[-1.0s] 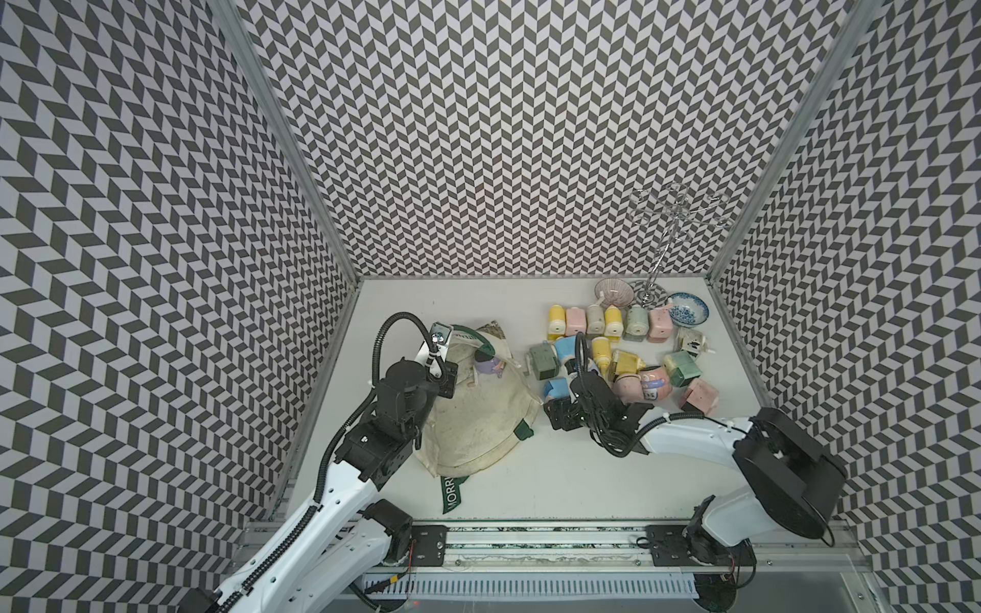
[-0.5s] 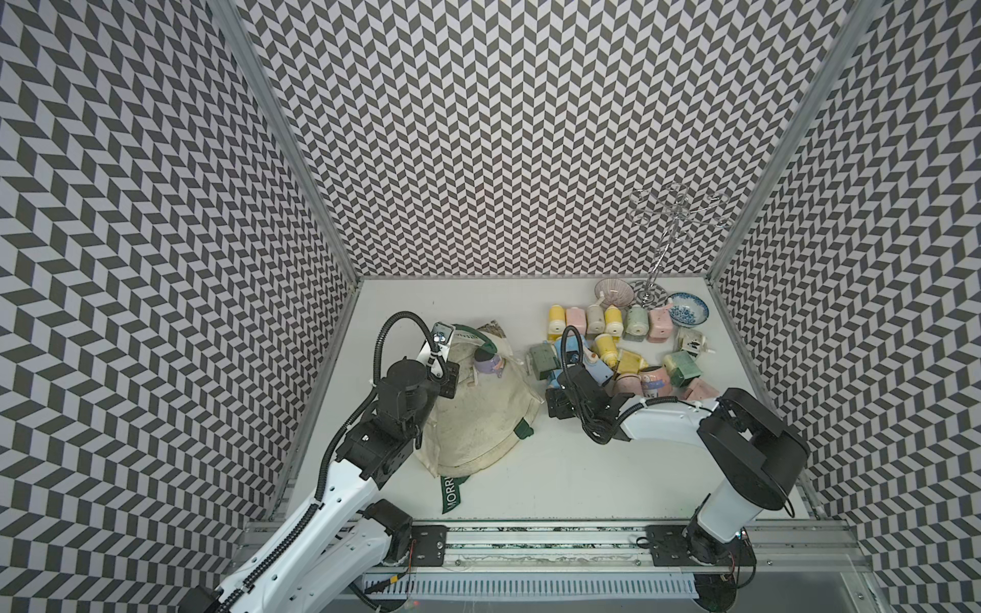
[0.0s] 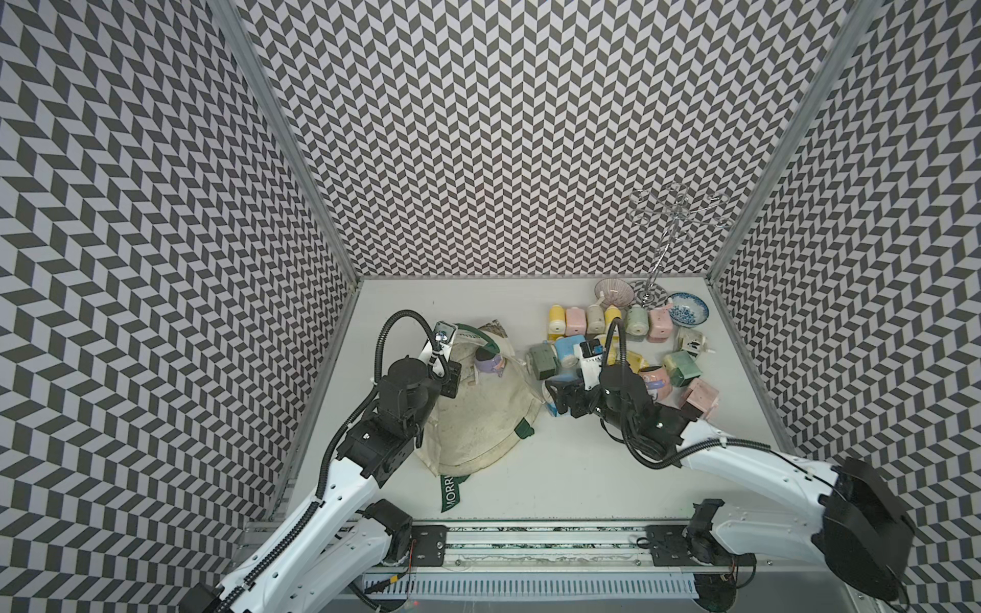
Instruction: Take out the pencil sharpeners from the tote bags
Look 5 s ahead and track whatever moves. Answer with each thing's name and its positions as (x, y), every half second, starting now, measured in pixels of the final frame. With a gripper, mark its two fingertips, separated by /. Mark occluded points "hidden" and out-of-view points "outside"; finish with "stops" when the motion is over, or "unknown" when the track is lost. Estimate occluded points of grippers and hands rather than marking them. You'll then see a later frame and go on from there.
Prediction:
beige tote bag with green handles: (478, 406) (478, 405) (477, 405) (477, 405) (478, 395) (482, 394) (479, 396) (478, 397) (480, 396) (479, 390) (474, 382)
purple pencil sharpener: (489, 363) (490, 365) (492, 367) hidden hidden hidden (503, 408) (550, 411) (599, 416) stops
left gripper: (460, 366)/(463, 372) (462, 367)/(465, 373) (464, 368)/(467, 374) (467, 372)/(470, 379) (471, 379)/(474, 385) (472, 380)/(475, 386) (469, 373)/(472, 379) (466, 366)/(469, 372) (464, 361)/(468, 367) (461, 348)/(464, 354) (451, 331)/(454, 337)
right gripper: (547, 397)/(559, 380) (515, 419)/(517, 398) (483, 440)/(474, 416) (472, 410)/(476, 390) (479, 389)/(485, 368) (484, 383)/(489, 360) (481, 403)/(495, 379) (530, 421)/(537, 395) (582, 425)/(577, 398) (584, 422)/(575, 393) (563, 418)/(549, 391)

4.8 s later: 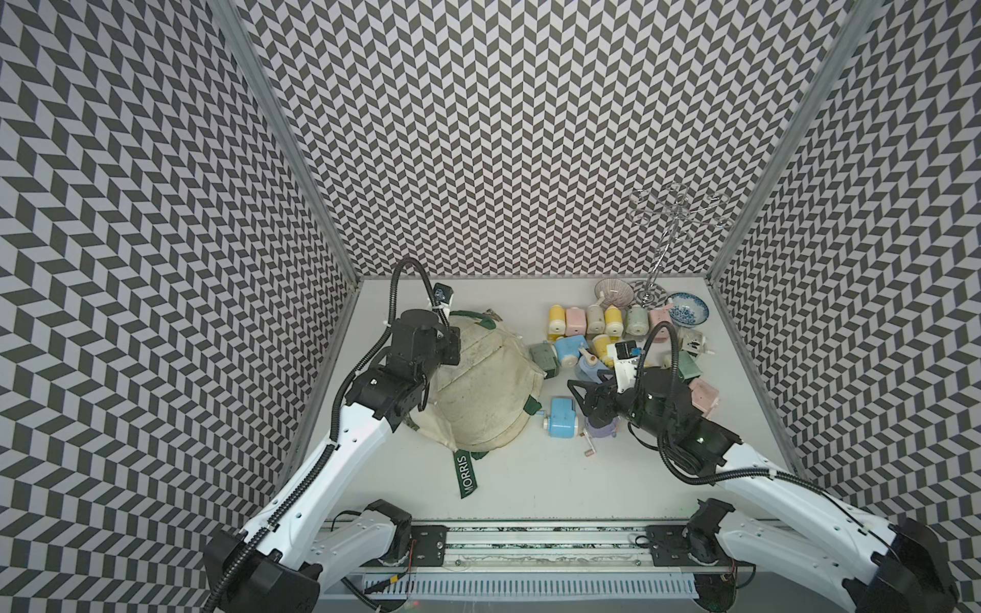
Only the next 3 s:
beige tote bag with green handles: (478, 383) (467, 379) (467, 368) (486, 346) (494, 343) stops
left gripper: (457, 333)/(460, 339) (441, 328)/(445, 334) (434, 323)/(437, 328) (440, 317)/(441, 322) (422, 314)/(429, 334) (412, 351)/(430, 386) (418, 365)/(432, 400)
right gripper: (586, 417)/(569, 383) (529, 421)/(520, 403) (502, 397)/(498, 389) (518, 331)/(515, 325) (544, 342)/(541, 329) (628, 390)/(628, 354) (651, 403)/(653, 372)

